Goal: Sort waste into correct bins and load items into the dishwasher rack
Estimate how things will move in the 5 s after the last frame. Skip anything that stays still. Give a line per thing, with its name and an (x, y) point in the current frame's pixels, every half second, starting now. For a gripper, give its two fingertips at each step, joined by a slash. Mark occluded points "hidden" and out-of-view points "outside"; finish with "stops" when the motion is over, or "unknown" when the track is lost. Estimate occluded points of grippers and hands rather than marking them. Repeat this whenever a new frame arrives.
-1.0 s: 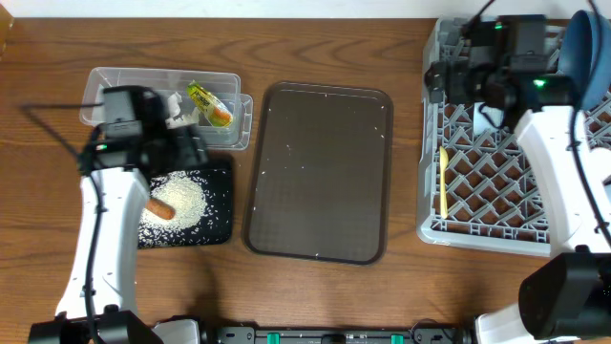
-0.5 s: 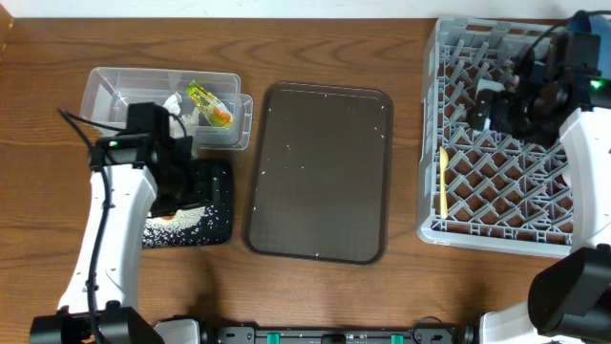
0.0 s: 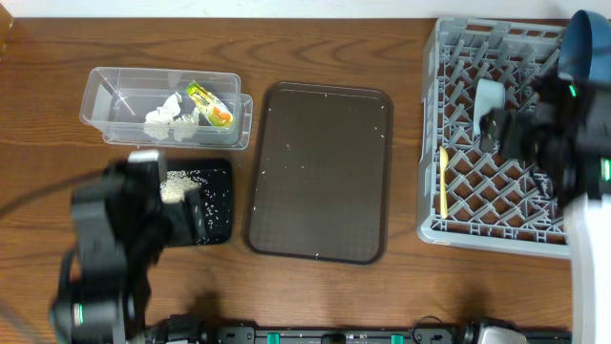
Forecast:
robot's left gripper: (153, 196)/(202, 193) (139, 210)/(196, 205) (138, 210)/(196, 205) (138, 210)/(196, 205) (138, 210)/(197, 205) (139, 210)/(197, 206) (139, 210)/(197, 206) (139, 210)/(197, 206) (139, 210)/(197, 206) (139, 210)/(197, 206) (138, 218)/(196, 213)
robot's right gripper: (484, 121)/(537, 128) (484, 172)/(541, 180) (474, 205)/(529, 214) (472, 207)/(527, 216) (479, 189)/(542, 191) (464, 186)/(522, 185) (451, 195)/(504, 193) stops

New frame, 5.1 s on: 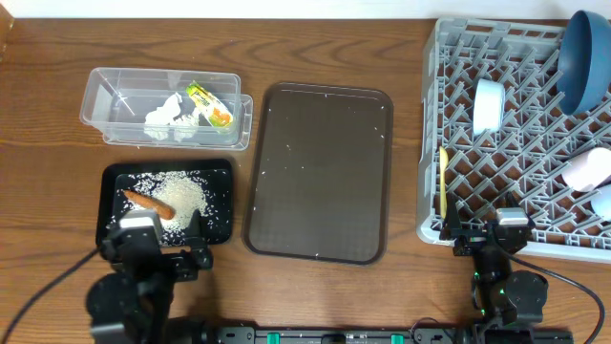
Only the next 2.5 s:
robot's left gripper: (141, 215)/(198, 211) (148, 192)/(201, 188) (150, 200)/(200, 193) stops

